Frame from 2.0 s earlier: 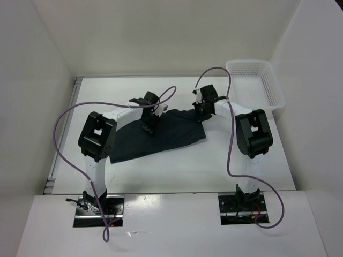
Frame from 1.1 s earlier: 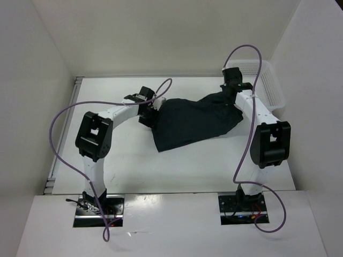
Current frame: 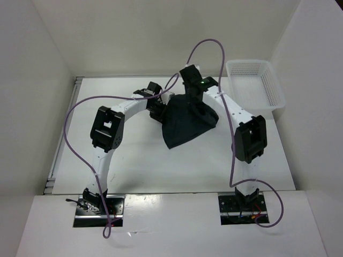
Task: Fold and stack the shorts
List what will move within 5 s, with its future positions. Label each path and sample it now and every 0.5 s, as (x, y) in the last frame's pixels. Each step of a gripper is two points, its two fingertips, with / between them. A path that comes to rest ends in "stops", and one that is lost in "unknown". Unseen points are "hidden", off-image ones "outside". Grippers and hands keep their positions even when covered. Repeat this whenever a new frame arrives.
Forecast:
dark shorts: (186, 119) (175, 121) (161, 121) (162, 121) (161, 120) (161, 120) (161, 120) (156, 113) (151, 117) stops
robot's left gripper: (164, 124)/(165, 124) (161, 122)/(161, 123) (145, 118)/(147, 118) (140, 118)/(144, 118) (134, 99)/(148, 102) (150, 124)/(162, 126) (159, 122)/(159, 122) (161, 94)/(161, 94) (137, 121)/(138, 120) (139, 120)/(140, 120) (137, 115)/(139, 115)
robot's right gripper: (193, 100)/(193, 100) (176, 104)/(176, 104) (162, 115)/(162, 115) (141, 110)/(149, 106) (163, 125)/(170, 116) (172, 137)/(177, 124) (183, 132)/(190, 119) (188, 129)/(196, 118) (183, 126)/(192, 115) (150, 119)/(154, 112) (145, 128)/(150, 116)

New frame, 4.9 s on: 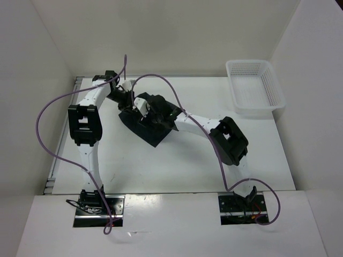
robot's left gripper: (137, 115)/(139, 115) (137, 116)/(139, 115) (137, 117)/(139, 116) (135, 118)/(139, 117) (135, 118)/(137, 117) (131, 118)/(135, 117) (122, 112)/(130, 109) (136, 119)/(136, 119) (132, 120)/(134, 120) (132, 121)/(134, 120) (134, 116)/(144, 116)
robot's right gripper: (146, 127)/(151, 116) (148, 129)/(153, 119) (150, 123)/(152, 120) (150, 121)/(150, 121) (149, 120)/(149, 120) (148, 137)/(148, 137) (138, 139)/(139, 130) (152, 119)/(157, 110) (166, 118)/(174, 111) (173, 132)/(176, 130) (174, 138)/(180, 132)

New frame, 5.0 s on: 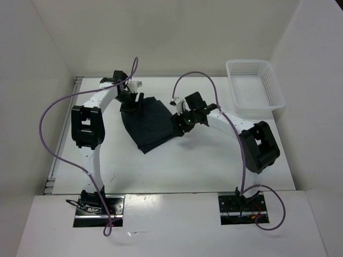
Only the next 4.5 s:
dark shorts: (151, 124) (151, 124) (152, 125) (158, 128) (161, 129) stops
robot's left gripper: (133, 115)/(144, 115) (123, 119)/(135, 118) (127, 123)/(131, 122) (140, 115)/(141, 115) (134, 113)/(145, 111) (132, 137)/(145, 138) (132, 138)/(145, 141) (102, 117)/(117, 117) (96, 126)/(111, 124) (96, 126)/(111, 125)
robot's right gripper: (173, 135)/(179, 130) (167, 119)/(175, 114) (173, 131)/(176, 129) (179, 143)/(180, 143) (178, 142)/(186, 136) (184, 118)/(194, 111) (198, 114)/(209, 106) (223, 124)/(240, 117) (226, 126)/(244, 122) (226, 124)/(245, 121)

